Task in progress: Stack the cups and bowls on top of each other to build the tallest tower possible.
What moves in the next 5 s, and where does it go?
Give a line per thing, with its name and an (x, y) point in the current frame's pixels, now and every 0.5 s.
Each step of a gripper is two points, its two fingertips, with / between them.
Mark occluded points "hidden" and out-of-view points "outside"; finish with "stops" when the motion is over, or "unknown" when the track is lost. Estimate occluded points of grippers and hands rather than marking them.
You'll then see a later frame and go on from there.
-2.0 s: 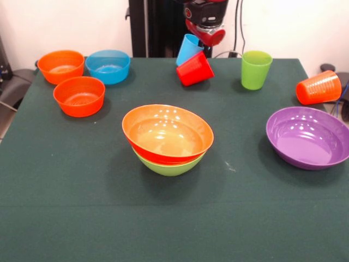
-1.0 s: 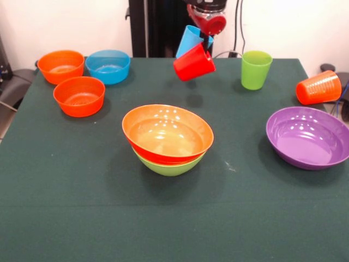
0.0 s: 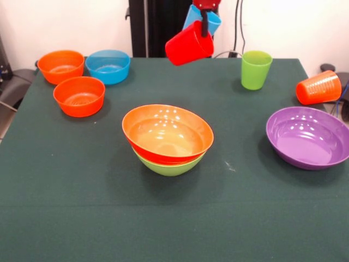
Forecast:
red cup: (190, 44) (187, 33) (179, 34) (182, 41) (186, 40) (189, 40) (194, 49) (196, 61) (194, 75) (190, 87) (189, 97)
blue cup: (200, 25) (203, 14) (200, 15) (203, 22) (208, 21) (210, 20) (214, 28) (213, 40) (209, 52) (205, 64) (204, 74)
gripper: (206, 32)/(206, 32) (205, 20)/(205, 20) (200, 21)/(200, 21) (203, 27)/(203, 27) (208, 24)/(208, 24) (209, 24)/(209, 24) (215, 32)/(215, 32) (217, 44)/(217, 45) (212, 57)/(212, 57) (207, 70)/(207, 70) (206, 79)/(206, 79)

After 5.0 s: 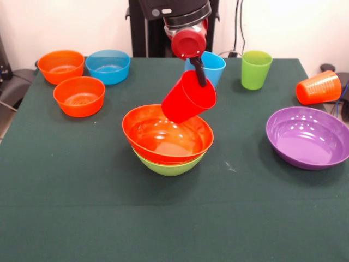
red cup: (189, 97) (187, 104) (183, 115) (180, 121) (176, 125) (174, 132) (176, 136) (180, 137) (183, 137) stops
blue cup: (204, 74) (203, 81) (199, 90) (196, 97) (193, 100) (191, 107) (192, 112) (195, 113) (195, 115) (188, 120) (191, 120)
gripper: (206, 79)/(206, 79) (204, 88)/(204, 88) (200, 98)/(200, 98) (198, 105)/(198, 105) (194, 108)/(194, 109) (193, 116)/(193, 116) (194, 120)/(194, 120) (197, 121)/(197, 121) (200, 121)/(200, 121) (197, 119)/(196, 125) (198, 116)/(196, 129)

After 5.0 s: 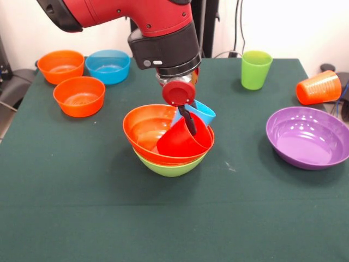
red cup: (185, 137) (187, 137) (185, 137) (180, 136) (173, 134) (166, 133) (160, 132) (165, 132) (178, 131) (190, 127) (190, 127)
blue cup: (191, 120) (192, 120) (190, 119) (186, 118) (176, 116) (164, 113) (154, 112) stops
gripper: (198, 116)/(196, 129) (200, 116)/(198, 129) (198, 116)/(196, 128) (190, 112)/(188, 125) (170, 113)/(166, 125) (158, 116)/(154, 129) (154, 118)/(150, 131) (155, 117)/(151, 129) (161, 100)/(159, 112) (163, 94)/(161, 106) (165, 88)/(163, 99)

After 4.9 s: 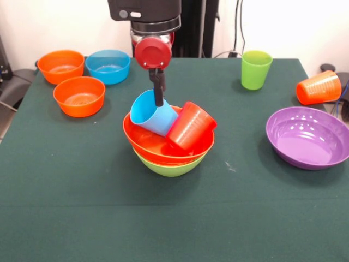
gripper: (164, 90)/(162, 101) (175, 71)/(174, 82) (197, 57)/(195, 67) (221, 58)/(217, 67) (231, 56)/(226, 65) (238, 58)/(232, 65) (246, 60)/(239, 67) (244, 59)/(237, 66) (245, 59)/(239, 66) (249, 59)/(242, 65) (252, 58)/(245, 65)

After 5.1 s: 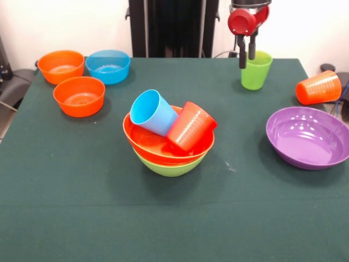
gripper: (253, 58)/(246, 65) (260, 59)/(254, 66) (256, 60)/(250, 67) (250, 63)/(243, 70) (250, 64)/(244, 72) (249, 65)/(242, 72) (250, 65)/(243, 72) (252, 65)/(245, 72) (253, 64)/(246, 71) (255, 63)/(248, 70) (257, 63)/(250, 70)

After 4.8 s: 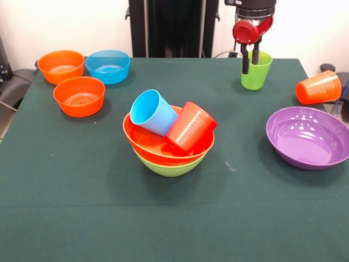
gripper: (256, 63)/(249, 70) (259, 63)/(252, 70) (250, 64)/(243, 72) (239, 66)/(232, 74) (234, 66)/(226, 73) (243, 60)/(236, 66) (248, 54)/(241, 60) (249, 53)/(241, 59) (250, 54)/(242, 60) (248, 57)/(240, 63) (249, 58)/(241, 65)

